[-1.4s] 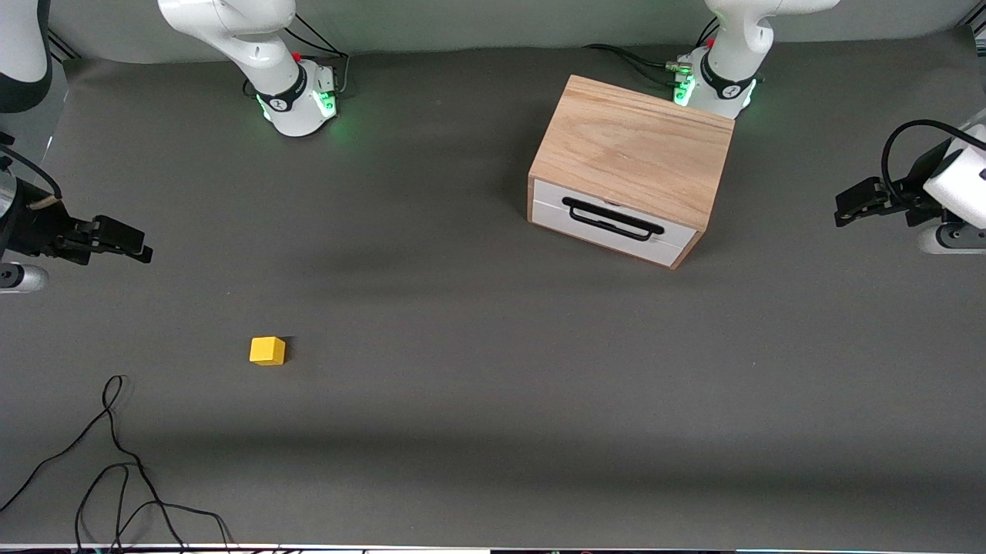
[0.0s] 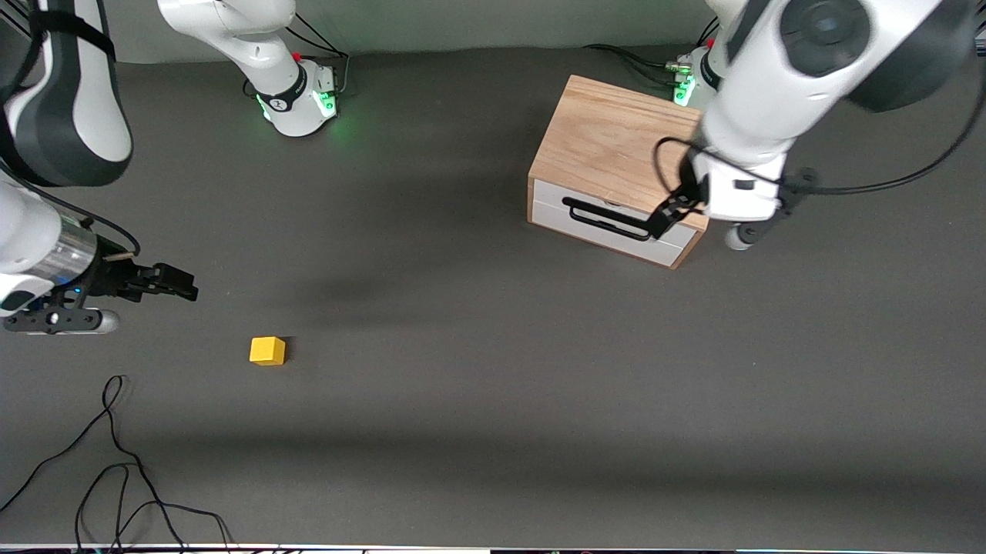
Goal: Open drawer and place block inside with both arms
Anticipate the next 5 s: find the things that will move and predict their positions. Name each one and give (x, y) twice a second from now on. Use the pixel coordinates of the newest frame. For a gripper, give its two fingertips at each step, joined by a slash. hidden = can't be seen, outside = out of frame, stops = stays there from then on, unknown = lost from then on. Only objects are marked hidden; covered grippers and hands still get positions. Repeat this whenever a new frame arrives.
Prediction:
yellow block: (268, 351) (268, 351) (268, 351) (268, 351) (268, 351) (267, 351) (265, 352) (259, 352) (242, 347) (239, 318) (326, 284)
white-fronted wooden drawer: (624, 195) (624, 195) (624, 195) (624, 195) (624, 195) (622, 201) (619, 208) (612, 222) (605, 239) (596, 259) (596, 259)
robot's left gripper: (657, 233)/(699, 196) (604, 226)/(619, 176) (608, 232)/(621, 183) (603, 263)/(615, 219) (601, 268)/(614, 227) (601, 269)/(614, 228) (596, 282)/(609, 240) (586, 307)/(600, 265) (578, 325)/(592, 283) (568, 349)/(581, 307) (581, 374)/(594, 328)
robot's right gripper: (142, 296)/(194, 295) (160, 326)/(209, 324) (191, 351)/(235, 350) (223, 358)/(265, 356) (243, 360)/(282, 359) (246, 354)/(283, 353) (255, 355)/(278, 354) (251, 357)/(274, 356) (232, 348)/(257, 349) (227, 322)/(256, 323) (316, 285)/(344, 293)

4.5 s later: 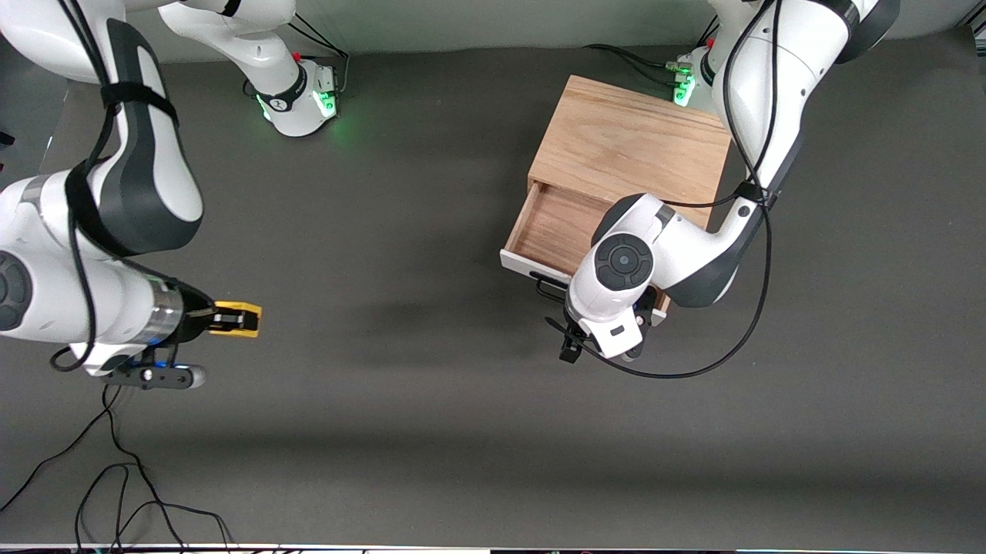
yellow block: (237, 319) (324, 285) (411, 262) hidden hidden hidden (558, 255) stops
robot's left gripper: (568, 349)/(581, 306) (579, 374)/(592, 328) (742, 352)/(772, 305) (846, 279)/(906, 262) (843, 237)/(910, 232) (853, 227)/(921, 221) (853, 229)/(920, 225) (845, 230)/(912, 227) stops
robot's right gripper: (225, 322)/(254, 324) (314, 286)/(342, 294) (399, 261)/(427, 271) (502, 244)/(529, 253) (554, 214)/(578, 222) (551, 227)/(575, 235) (549, 232)/(581, 244) (549, 236)/(593, 252) (449, 262)/(499, 281) (269, 284)/(322, 301) (137, 276)/(190, 285)

